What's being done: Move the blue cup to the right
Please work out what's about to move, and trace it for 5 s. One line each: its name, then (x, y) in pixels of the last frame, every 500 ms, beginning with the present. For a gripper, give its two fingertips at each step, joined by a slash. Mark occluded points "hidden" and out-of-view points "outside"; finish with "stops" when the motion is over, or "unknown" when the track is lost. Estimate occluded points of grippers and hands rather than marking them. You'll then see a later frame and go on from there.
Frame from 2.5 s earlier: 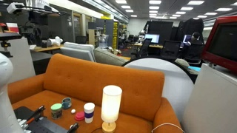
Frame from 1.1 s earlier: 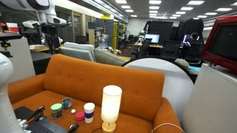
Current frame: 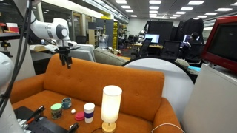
gripper: (70, 68)/(65, 65) (73, 70)/(67, 67) (75, 76)/(70, 73) (77, 78)/(71, 75) (78, 79)/(72, 76) (80, 84)/(74, 82) (80, 84)/(74, 82) (77, 91)/(70, 89) (75, 97)/(68, 95) (75, 97)/(68, 95) (74, 99)/(66, 97)

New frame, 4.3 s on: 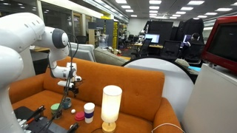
blue cup: (67, 103) (67, 103) (67, 103) (67, 103) (67, 104) (67, 104) (67, 104) (72, 100) (76, 96) (84, 97) (89, 100)
gripper: (75, 97)/(68, 95) (73, 98)/(66, 96) (74, 100)/(67, 98) (75, 102)/(68, 100) (75, 103)/(68, 101) (73, 103)/(68, 102) (70, 103)/(69, 103) (69, 101)/(69, 101) (79, 95)/(79, 95) (86, 95)/(86, 95) (92, 98)/(91, 98)

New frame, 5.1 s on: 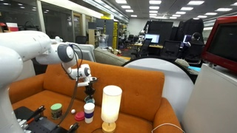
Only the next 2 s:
blue cup: (90, 101) (85, 104) (85, 105) stops
gripper: (92, 98)/(91, 98) (88, 102)/(88, 102) (87, 104)/(86, 104) (86, 103)/(82, 102) (86, 100)/(79, 99)

